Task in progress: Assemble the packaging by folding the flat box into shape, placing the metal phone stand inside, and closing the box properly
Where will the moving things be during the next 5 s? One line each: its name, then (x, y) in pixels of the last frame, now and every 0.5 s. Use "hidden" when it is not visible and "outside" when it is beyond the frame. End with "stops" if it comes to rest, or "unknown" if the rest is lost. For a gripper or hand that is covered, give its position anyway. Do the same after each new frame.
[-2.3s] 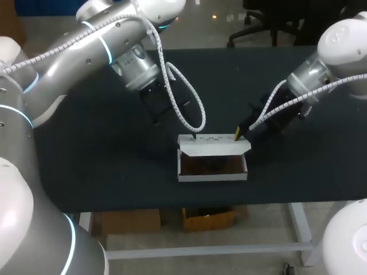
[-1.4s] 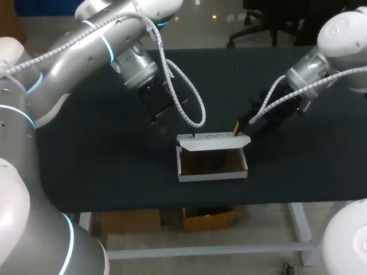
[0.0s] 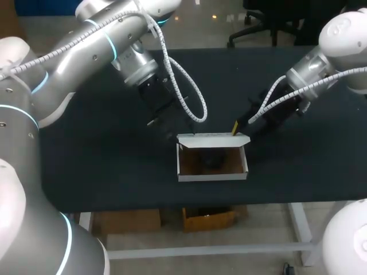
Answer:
robot's left gripper: (185, 134) (184, 134) (183, 132) (182, 135) (180, 139) (177, 141) (175, 138) (176, 134) stops
robot's right gripper: (242, 138) (241, 136) (239, 139) (240, 143) (241, 147) (241, 148) (241, 146) (241, 143) (240, 144) stops

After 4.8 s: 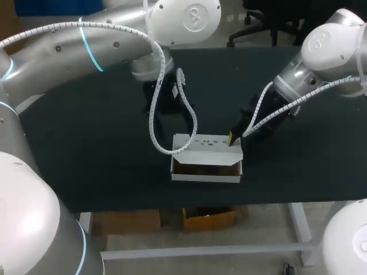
robot's left gripper: (177, 134) (180, 134) (186, 148) (185, 152) (185, 153) (183, 146) (182, 142) (186, 142) (186, 141) (187, 145) (189, 146)

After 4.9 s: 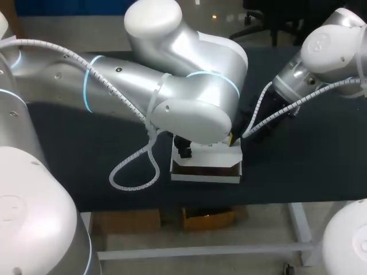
robot's left gripper: (189, 147) (190, 147) (190, 149) (190, 151) (190, 152) (193, 151) (193, 153) (194, 152) (197, 153) stops

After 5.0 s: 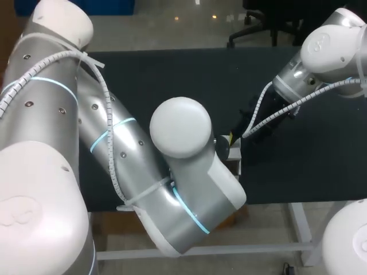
robot's left gripper: (200, 153) (201, 157) (201, 159) (201, 161) stops
robot's right gripper: (239, 147) (239, 147) (239, 147) (239, 147) (239, 147) (239, 147) (243, 147) (244, 147) (240, 151) (238, 154) (237, 155)

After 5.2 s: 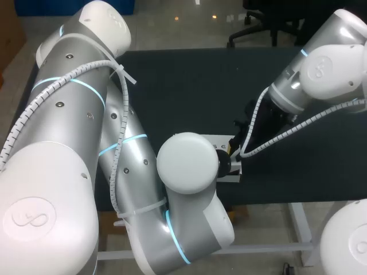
robot's left gripper: (199, 163) (199, 163) (199, 163) (199, 163) (199, 163) (198, 163) (198, 161) (195, 159) (188, 156) (185, 153) (180, 154)

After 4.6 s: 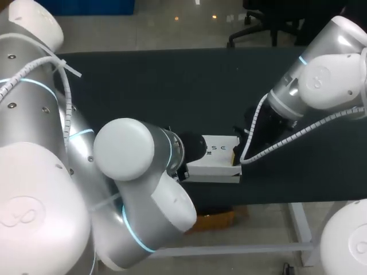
robot's left gripper: (184, 153) (179, 155) (179, 159) (179, 160) (179, 162) (179, 165) (178, 164) (179, 165) (180, 160) (180, 159) (187, 164)
robot's right gripper: (237, 162) (238, 161) (238, 162) (238, 162) (240, 164) (239, 166) (239, 167) (239, 167) (240, 165) (256, 152) (285, 143)

